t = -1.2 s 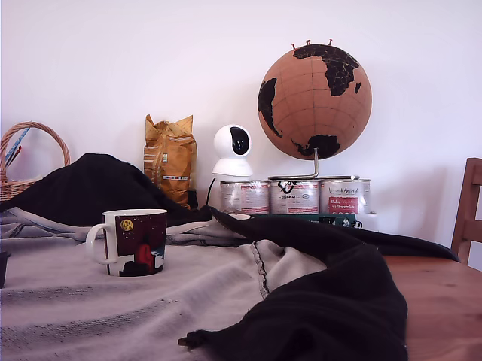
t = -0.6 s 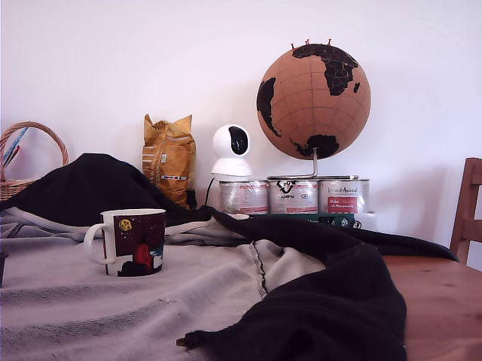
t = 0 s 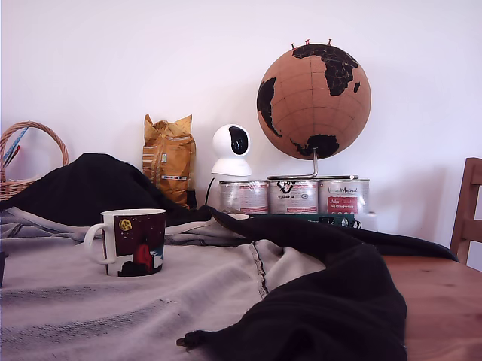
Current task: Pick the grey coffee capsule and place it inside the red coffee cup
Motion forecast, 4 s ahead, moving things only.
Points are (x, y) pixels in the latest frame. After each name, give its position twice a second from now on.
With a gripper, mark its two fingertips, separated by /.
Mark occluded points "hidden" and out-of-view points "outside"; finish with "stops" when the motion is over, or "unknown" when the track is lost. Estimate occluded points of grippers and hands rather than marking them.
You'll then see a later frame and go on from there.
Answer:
gripper: outside outside outside outside/(15, 268) outside/(18, 256) (96, 163)/(112, 158) (132, 173)/(148, 169) (125, 180)/(155, 173) (74, 98)/(92, 95)

